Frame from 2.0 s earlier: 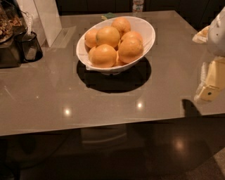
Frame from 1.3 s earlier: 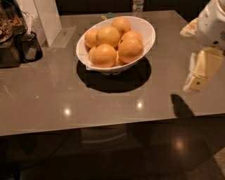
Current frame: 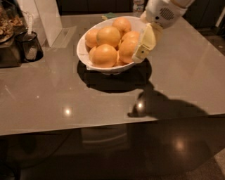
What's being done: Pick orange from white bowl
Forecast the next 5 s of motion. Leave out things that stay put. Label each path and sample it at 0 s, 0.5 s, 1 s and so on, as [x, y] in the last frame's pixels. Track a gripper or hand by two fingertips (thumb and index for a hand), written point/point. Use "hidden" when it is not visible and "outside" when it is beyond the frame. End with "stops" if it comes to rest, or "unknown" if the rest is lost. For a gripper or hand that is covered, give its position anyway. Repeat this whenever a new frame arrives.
robot gripper: [136, 61]/[140, 20] [132, 61]/[138, 24] [129, 61]/[136, 28] [126, 61]/[134, 30] [126, 60]/[134, 31] [124, 62]/[133, 34] [124, 62]/[133, 37] [126, 58]/[132, 39] [126, 56]/[132, 39] [127, 56]/[133, 40] [128, 57]/[134, 40]

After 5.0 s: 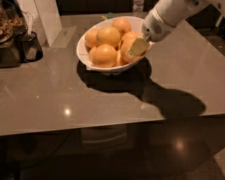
orange: [133, 50] [133, 50] [133, 50] [134, 48] [136, 43] [142, 38] [150, 43] [162, 51] [164, 61] [160, 66] [150, 63]
robot gripper: [128, 57]/[134, 40] [128, 57]/[134, 40] [128, 57]/[133, 40] [129, 55]/[134, 38] [132, 49]/[137, 33] [138, 42]/[142, 26] [146, 44]/[148, 27] [159, 40]/[160, 30] [166, 46]/[165, 41] [174, 53]/[173, 50] [189, 46]/[189, 43]
human hand: outside outside outside outside outside outside outside [159, 64]/[140, 35] [171, 67]/[165, 43] [166, 80]/[169, 59] [152, 76]/[161, 55]

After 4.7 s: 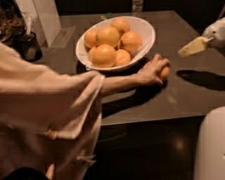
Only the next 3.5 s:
orange: [159, 70] [145, 60] [131, 50] [128, 51] stops
robot gripper: [180, 54]/[179, 51] [194, 42]/[194, 39] [209, 31]/[208, 27] [212, 30]/[211, 27] [213, 30]/[211, 27] [213, 30]/[211, 27] [212, 32]/[210, 28] [214, 34]/[219, 26]
human hand: [162, 84]/[170, 64] [146, 72]/[156, 51] [130, 61]/[143, 38] outside outside outside outside outside

